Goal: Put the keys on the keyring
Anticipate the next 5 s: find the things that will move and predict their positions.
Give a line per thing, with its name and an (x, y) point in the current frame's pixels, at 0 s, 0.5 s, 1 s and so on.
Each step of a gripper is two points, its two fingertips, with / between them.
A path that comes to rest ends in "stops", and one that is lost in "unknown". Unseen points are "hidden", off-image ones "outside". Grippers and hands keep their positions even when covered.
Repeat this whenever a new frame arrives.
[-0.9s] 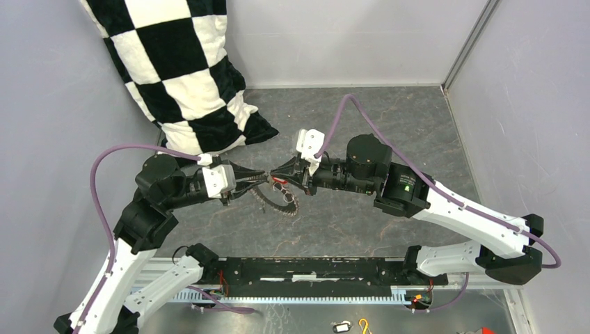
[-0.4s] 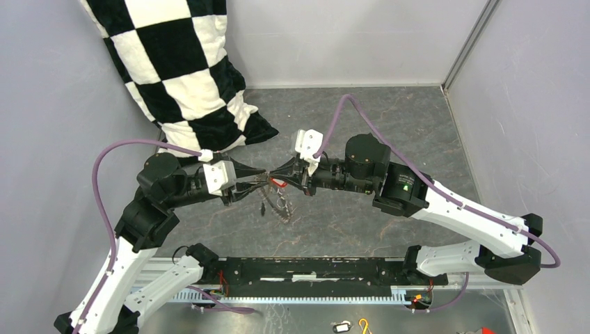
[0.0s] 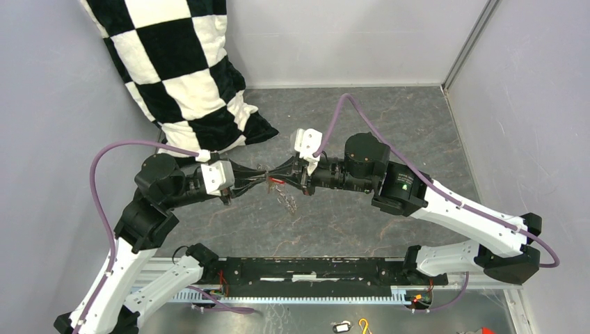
large metal keyring: (278, 191) (274, 192) (268, 190) (265, 189) (265, 191) (264, 193) (263, 193) (260, 193) (266, 200) (269, 205) (263, 206)
key with red tag: (277, 183) (277, 183) (273, 175) (270, 171) (270, 174) (270, 177) (265, 175) (265, 177) (270, 191) (272, 201) (272, 199)
key with black tag: (269, 189) (266, 200) (263, 199) (261, 198) (259, 200) (258, 202) (252, 201) (241, 206) hidden hidden hidden
robot's left gripper: (268, 172)/(268, 175) (267, 175)/(267, 175) (263, 175)/(263, 175) (260, 177)/(260, 177) (260, 176)/(260, 176) (260, 175)/(260, 175) (260, 176)/(260, 176) (261, 180)/(261, 180) (264, 187)/(264, 187) (268, 189)/(268, 189) (267, 183)/(267, 183)
robot's right gripper: (268, 173)/(268, 173) (270, 171)/(270, 171) (274, 169)/(274, 169) (282, 161)/(284, 157) (276, 174)/(288, 142) (270, 182)/(276, 167) (272, 175)/(272, 175) (279, 175)/(279, 175) (287, 172)/(289, 164) (280, 183)/(281, 169) (269, 189)/(269, 186)

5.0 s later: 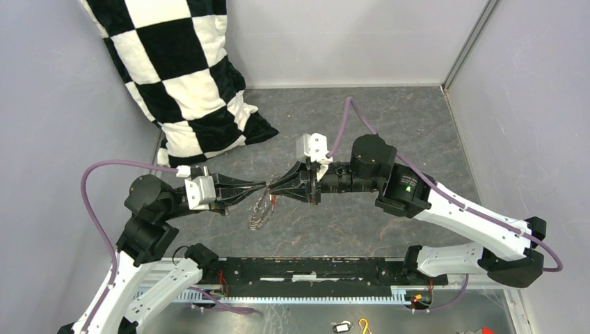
large metal keyring: (263, 205) (260, 224) (258, 243) (256, 243) (254, 243) (257, 240) (290, 213) (311, 193) (315, 189) stops
key with red tag: (273, 197) (252, 226) (232, 254) (230, 255) (230, 255) (231, 253) (268, 228) (291, 208) (295, 204) stops
key with black tag: hidden hidden (278, 221) hidden hidden hidden hidden (316, 162) stops
robot's left gripper: (267, 183)/(267, 183) (265, 181)/(265, 181) (259, 147)/(268, 157) (219, 131)/(243, 140) (218, 140)/(240, 149) (221, 142)/(242, 151) (229, 146)/(248, 155) (232, 152)/(250, 162) (228, 163)/(248, 170) (212, 163)/(234, 165) (211, 153)/(233, 154)
robot's right gripper: (269, 189)/(269, 187) (267, 187)/(268, 180) (285, 229)/(290, 210) (268, 238)/(273, 218) (262, 231)/(269, 210) (263, 233)/(269, 211) (300, 198)/(311, 181) (317, 174)/(335, 156) (404, 178)/(431, 180) (412, 175)/(439, 180) (403, 166)/(430, 170)

